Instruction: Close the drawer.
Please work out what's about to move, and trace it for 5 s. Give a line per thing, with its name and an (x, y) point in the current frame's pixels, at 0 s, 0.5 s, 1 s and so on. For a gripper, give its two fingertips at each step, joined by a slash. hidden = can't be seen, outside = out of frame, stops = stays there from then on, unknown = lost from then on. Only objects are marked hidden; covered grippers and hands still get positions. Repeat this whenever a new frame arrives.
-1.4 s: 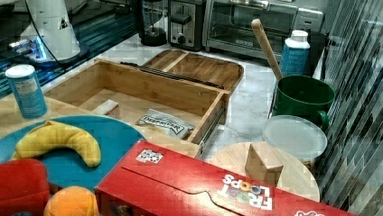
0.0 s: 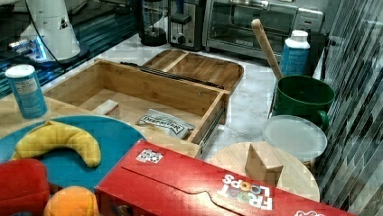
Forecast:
wooden drawer with black handle: (141, 108) (141, 108) (141, 108) (141, 108) (141, 108) (141, 108) (139, 110) (134, 116) (120, 131) (103, 148) (86, 165)
robot gripper: outside outside (188, 32)/(191, 32) (182, 42)/(185, 42) (172, 59)/(175, 59) (165, 73)/(168, 73) (164, 77)/(168, 77) (163, 82)/(167, 83) (153, 94)/(158, 95) (141, 108)/(146, 109) (129, 122)/(134, 124)

